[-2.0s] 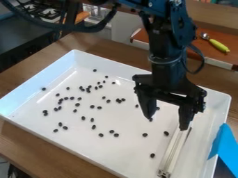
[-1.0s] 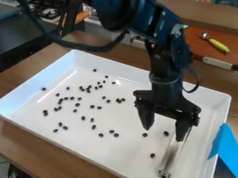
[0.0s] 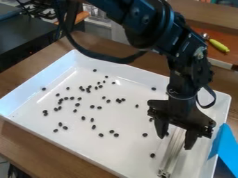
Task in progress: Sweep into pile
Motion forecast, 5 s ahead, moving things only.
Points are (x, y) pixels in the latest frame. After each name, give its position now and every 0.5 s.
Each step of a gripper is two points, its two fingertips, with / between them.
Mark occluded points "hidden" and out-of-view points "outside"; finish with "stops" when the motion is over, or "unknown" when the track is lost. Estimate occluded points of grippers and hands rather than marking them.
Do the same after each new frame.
silver aluminum bar: (176, 146) (173, 144) (135, 129) (111, 125) (65, 107) (45, 95) (97, 96) (160, 107) (181, 116) (182, 120) (146, 109)
black beans: (94, 106) (94, 106) (92, 105) (89, 104) (83, 101) (81, 100) stops
black robot gripper: (162, 138)/(188, 149) (164, 142)/(183, 150) (128, 124)/(144, 130) (104, 119)/(118, 125) (60, 101)/(74, 107) (40, 90)/(53, 95) (92, 91)/(106, 95) (153, 103)/(169, 105) (173, 114)/(191, 115) (174, 119)/(190, 121) (138, 107)/(153, 108)

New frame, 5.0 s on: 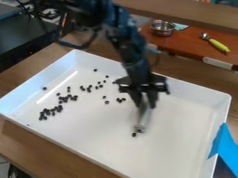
silver aluminum bar: (146, 109) (109, 102) (75, 96) (83, 90) (91, 85) (149, 113) (158, 133) (124, 125) (68, 116) (40, 109) (72, 107)
black beans: (81, 100) (78, 99) (68, 96) (60, 96) (52, 96) (52, 96) (52, 96) (51, 96) (50, 96) (43, 99) (41, 100)
white tray: (121, 116) (121, 116) (121, 116) (121, 116) (121, 116) (121, 116) (121, 116) (121, 116) (120, 116) (117, 118) (116, 119)
black robot gripper: (138, 107)/(153, 108) (101, 100)/(114, 102) (68, 93)/(82, 96) (76, 88)/(90, 90) (83, 82)/(99, 83) (143, 111)/(158, 110) (152, 130)/(169, 131) (116, 122)/(132, 124) (60, 111)/(74, 115) (32, 105)/(46, 110) (64, 105)/(78, 109)

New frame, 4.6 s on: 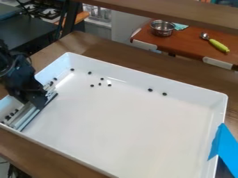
silver aluminum bar: (35, 108) (81, 107) (128, 107) (165, 107) (166, 110) (150, 105) (123, 97) (104, 92) (80, 88) (61, 94) (68, 106)
black beans: (41, 100) (41, 100) (40, 101) (39, 101) (39, 101) (39, 101) (38, 100) (37, 99) (35, 99) (31, 104) (28, 109)
white tray: (116, 119) (116, 119) (115, 120) (115, 120) (115, 120) (115, 120) (115, 120) (115, 119) (115, 119) (112, 122) (110, 124)
black robot gripper: (27, 104)/(41, 109) (73, 105)/(88, 109) (120, 106)/(135, 109) (157, 107)/(172, 109) (158, 109)/(173, 111) (142, 103)/(156, 106) (116, 95)/(129, 97) (97, 89)/(109, 91) (73, 84)/(85, 86) (52, 90)/(66, 91) (58, 102)/(75, 102)

